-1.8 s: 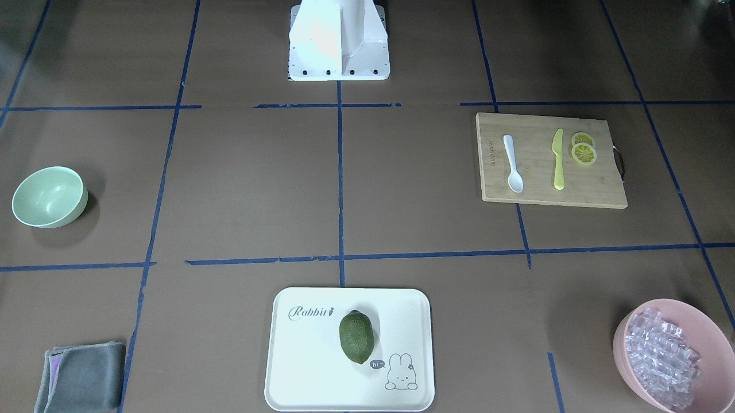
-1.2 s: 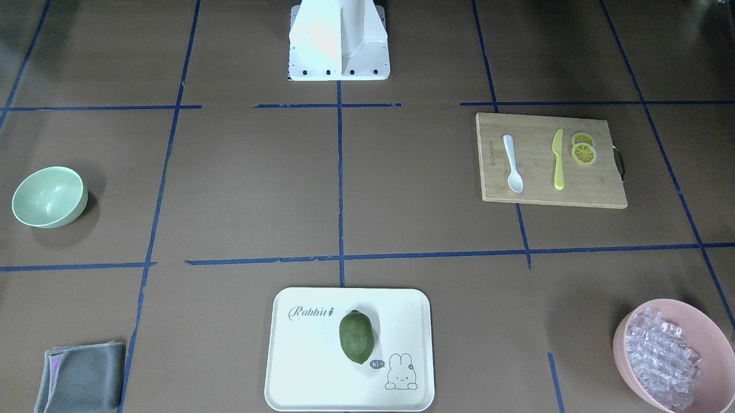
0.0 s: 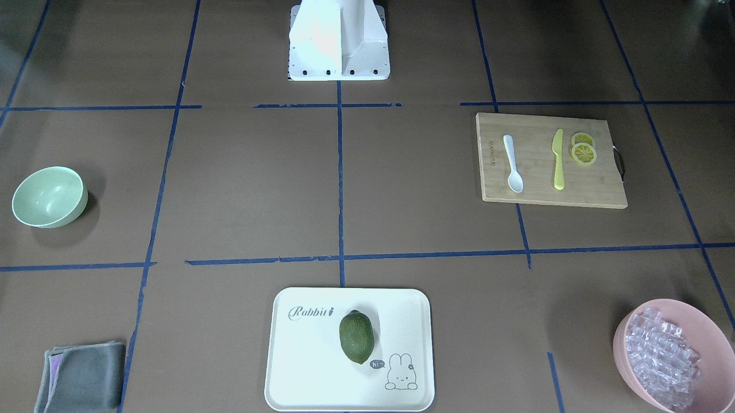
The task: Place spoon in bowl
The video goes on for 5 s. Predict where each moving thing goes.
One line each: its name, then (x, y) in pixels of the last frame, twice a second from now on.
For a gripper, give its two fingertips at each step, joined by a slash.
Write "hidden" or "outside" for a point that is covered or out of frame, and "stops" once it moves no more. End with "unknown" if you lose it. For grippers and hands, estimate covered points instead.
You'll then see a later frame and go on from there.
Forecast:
mint green bowl: (49, 197) (49, 197) (49, 197) (49, 197) (51, 194) (52, 191) (96, 184) (192, 171) (288, 159) (322, 165) (335, 168)
robot's right gripper: outside outside (4, 192)/outside (31, 193)/outside (37, 194)/(4, 195) (26, 197)/(24, 197) (28, 185)/(26, 185) (109, 174)/(107, 174) (257, 158)/(255, 158) (296, 164)/(295, 164) (309, 166)/(307, 166)

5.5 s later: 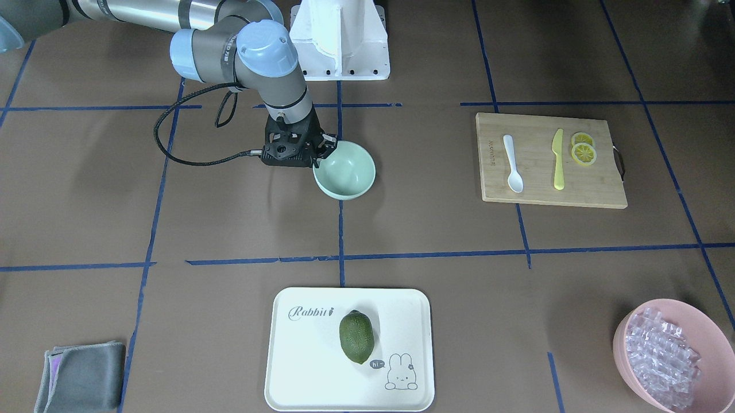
robot's left gripper: outside outside outside (675, 134)/(632, 127) (587, 143)/(547, 140) (547, 165)/(510, 163) (534, 166)/(500, 164) (531, 166)/(500, 165) (528, 167)/(499, 165) (523, 167)/(502, 166) (514, 167)/(509, 167)
robot's right gripper: (318, 165)/(313, 165) (332, 163)/(301, 162) (329, 161)/(288, 159) (271, 173)/(225, 172) (192, 185)/(141, 189) (119, 189)/(63, 196) (104, 191)/(48, 198) stops

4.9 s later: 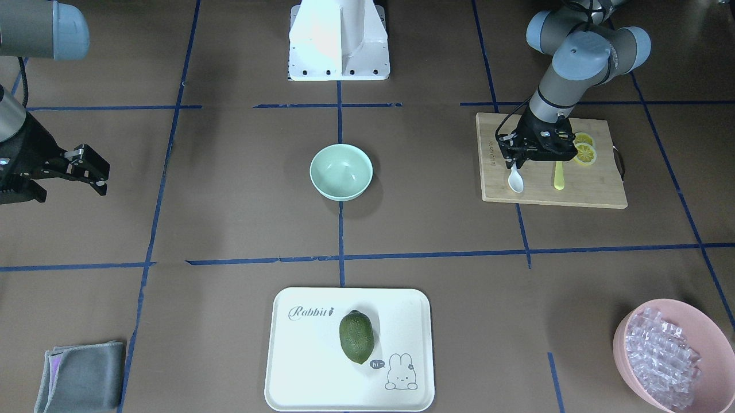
white plastic spoon: (512, 165) (503, 153) (470, 141) (400, 133) (370, 143) (341, 153) (334, 160) stops
robot's left gripper: (517, 167)/(507, 167) (514, 162)/(508, 162) (476, 140)/(470, 141) (386, 131)/(380, 132) (334, 149)/(328, 150) (334, 151)/(327, 152) (349, 147)/(318, 153) (377, 138)/(337, 144) (501, 141)/(456, 139) (649, 151)/(602, 143) outside/(694, 145)
robot's right gripper: (103, 191)/(47, 198) (104, 191)/(47, 198) (103, 191)/(46, 197) (101, 191)/(44, 197) (100, 191)/(44, 197) (101, 189)/(45, 196) (101, 188)/(45, 195) (97, 189)/(40, 195) (27, 180)/outside outside outside

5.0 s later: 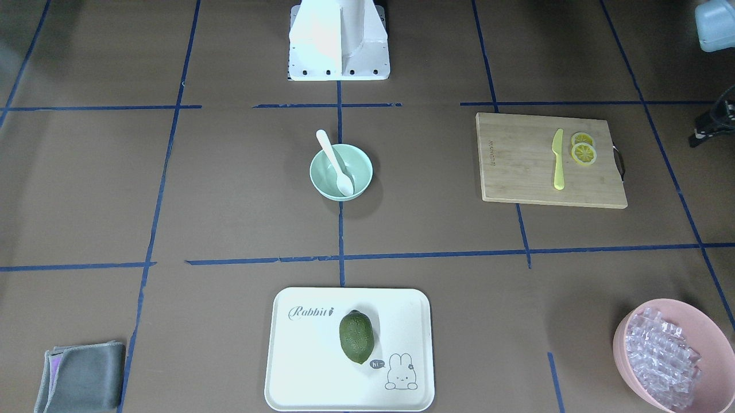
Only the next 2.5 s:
robot's left gripper: outside/(693, 145) outside/(725, 142) outside outside stops

